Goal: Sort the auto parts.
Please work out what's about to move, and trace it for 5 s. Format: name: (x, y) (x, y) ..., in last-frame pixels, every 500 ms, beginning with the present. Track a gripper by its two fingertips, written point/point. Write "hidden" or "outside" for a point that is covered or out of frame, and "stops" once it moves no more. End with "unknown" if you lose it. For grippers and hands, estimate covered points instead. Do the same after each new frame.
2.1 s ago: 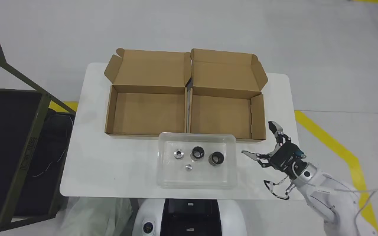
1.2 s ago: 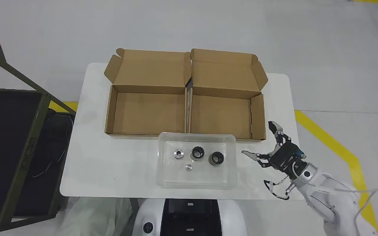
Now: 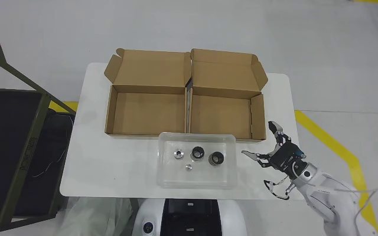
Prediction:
dark metal cylindrical sleeve: (216, 159) (216, 159) (216, 159) (216, 159) (216, 159) (216, 159) (216, 159) (216, 158) (215, 157) (214, 146) (215, 127)
robot's right gripper: (241, 153)/(271, 121) (239, 153)/(269, 121) (225, 160)/(246, 124) (215, 170)/(227, 132) (213, 177)/(221, 139) (213, 177)/(220, 141) (213, 172)/(219, 142) (214, 167)/(216, 147) (213, 162)/(215, 148) (211, 157)/(214, 142) (208, 134)/(216, 116)

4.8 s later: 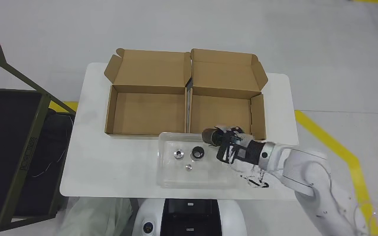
dark metal cylindrical sleeve: (213, 137) (218, 116) (237, 118) (248, 114) (235, 109) (223, 104) (213, 107) (210, 110) (207, 112) stops
robot's right gripper: (209, 145)/(215, 128) (213, 125)/(222, 106) (233, 129)/(244, 107) (245, 124)/(257, 103) (235, 116)/(247, 98) (218, 109)/(228, 96) (208, 111)/(217, 100) (204, 115)/(212, 104) (202, 115)/(210, 106) (200, 116)/(208, 107) (197, 122)/(214, 102)

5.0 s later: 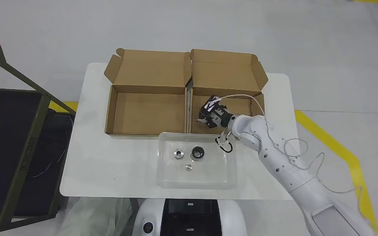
ribbed metal cylindrical sleeve: (197, 154) (197, 154) (197, 154) (197, 154) (197, 154) (197, 154) (197, 154) (197, 154) (196, 152) (198, 145) (208, 132)
robot's right gripper: (197, 122)/(214, 102) (197, 117)/(216, 95) (194, 132)/(213, 102) (193, 169)/(205, 132) (194, 171)/(204, 139) (195, 168)/(205, 140) (194, 167)/(202, 142) (192, 162)/(199, 144) (192, 157)/(196, 145) (189, 156)/(194, 141) (194, 133)/(202, 117)

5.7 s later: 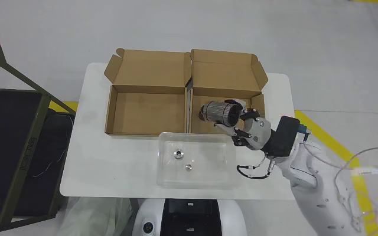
ribbed metal cylindrical sleeve: (221, 113) (247, 115) (247, 112) (237, 106) (233, 105) (229, 106) (225, 111) (222, 114) (221, 115) stops
robot's right gripper: (215, 122)/(224, 103) (246, 128)/(256, 105) (244, 122)/(255, 102) (230, 108)/(240, 93) (228, 104)/(237, 94) (222, 110)/(230, 101) (219, 114)/(227, 106) (217, 116)/(224, 109) (215, 117)/(222, 110) (210, 122)/(227, 105) (210, 118)/(228, 97)

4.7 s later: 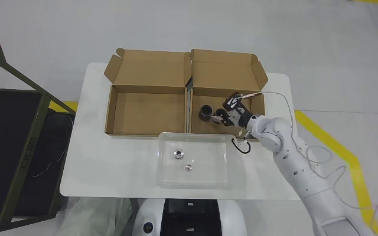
small silver fitting with yellowish end: (188, 168) (188, 168) (188, 168) (188, 168) (188, 168) (188, 168) hidden hidden (187, 159) (185, 145) (188, 133)
robot's right gripper: (211, 119)/(228, 101) (206, 124)/(223, 98) (190, 151)/(202, 117) (185, 169)/(191, 134) (190, 177)/(193, 145) (190, 181)/(192, 152) (188, 176)/(189, 158) (187, 167)/(188, 163) (186, 162)/(187, 158) (184, 147)/(185, 142) (187, 136)/(189, 130)

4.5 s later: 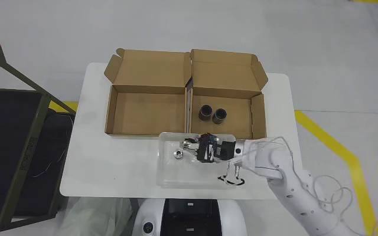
small silver fitting with yellowish end: (185, 145) (188, 133) (203, 123) (206, 123) (203, 122) (201, 120) (185, 112) (176, 109) hidden hidden hidden
robot's right gripper: (184, 147)/(185, 142) (187, 136)/(189, 130) (204, 127)/(206, 121) (206, 127)/(208, 121) (206, 127)/(208, 121) (202, 124)/(204, 118) (186, 114)/(188, 109) (174, 111)/(176, 107) (160, 113)/(162, 109) (154, 116)/(156, 113) (153, 120)/(154, 117)

